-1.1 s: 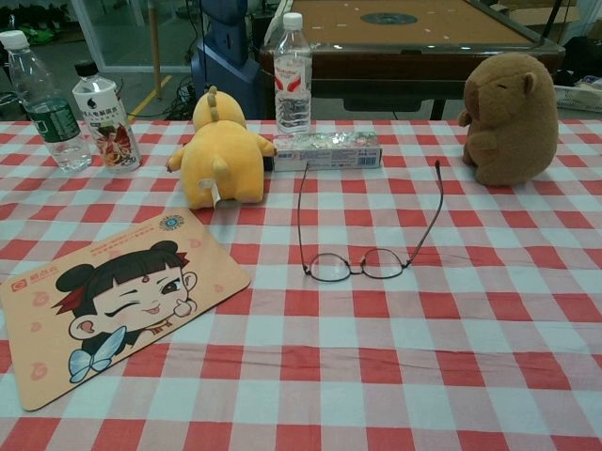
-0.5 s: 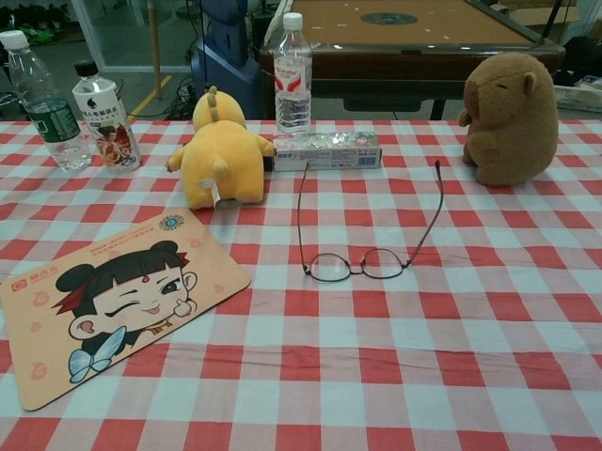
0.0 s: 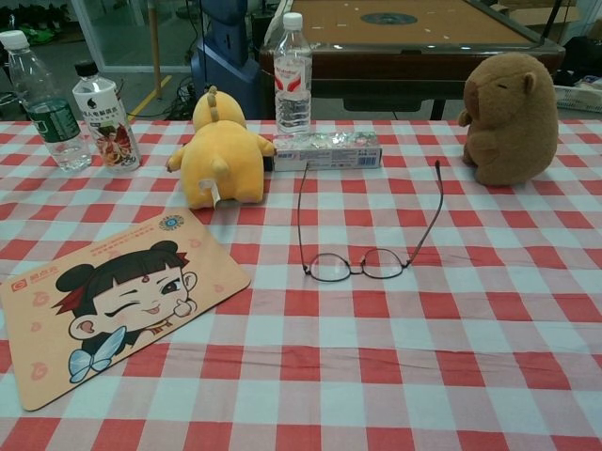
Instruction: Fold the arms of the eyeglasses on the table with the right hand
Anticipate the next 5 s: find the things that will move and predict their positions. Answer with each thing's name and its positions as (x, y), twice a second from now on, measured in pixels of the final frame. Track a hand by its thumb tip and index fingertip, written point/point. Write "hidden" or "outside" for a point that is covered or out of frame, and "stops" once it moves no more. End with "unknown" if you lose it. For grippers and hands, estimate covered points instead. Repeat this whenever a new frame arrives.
thin-framed eyeglasses: (367, 234) (367, 234) (367, 234) (364, 234) (356, 236) (352, 242) (346, 249) stops
right robot hand: outside outside (561, 272)/(496, 212) (483, 275)/(426, 223) (447, 269)/(394, 219) (427, 287)/(375, 235) (391, 303)/(344, 256) (405, 253)/(358, 204) (377, 242)/(322, 190) (345, 247)/(287, 197) (335, 238)/(286, 195)

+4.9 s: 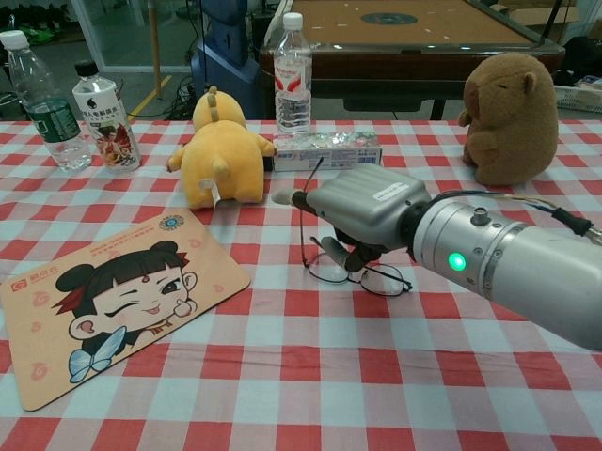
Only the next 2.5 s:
thin-framed eyeglasses: (346, 249) (366, 247) (385, 255) (386, 264) stops
right robot hand: (324, 241)/(274, 197) (382, 228)/(333, 188) (430, 257)/(371, 211) (424, 287)/(372, 241) (438, 274)/(387, 226) (519, 194)/(462, 133)

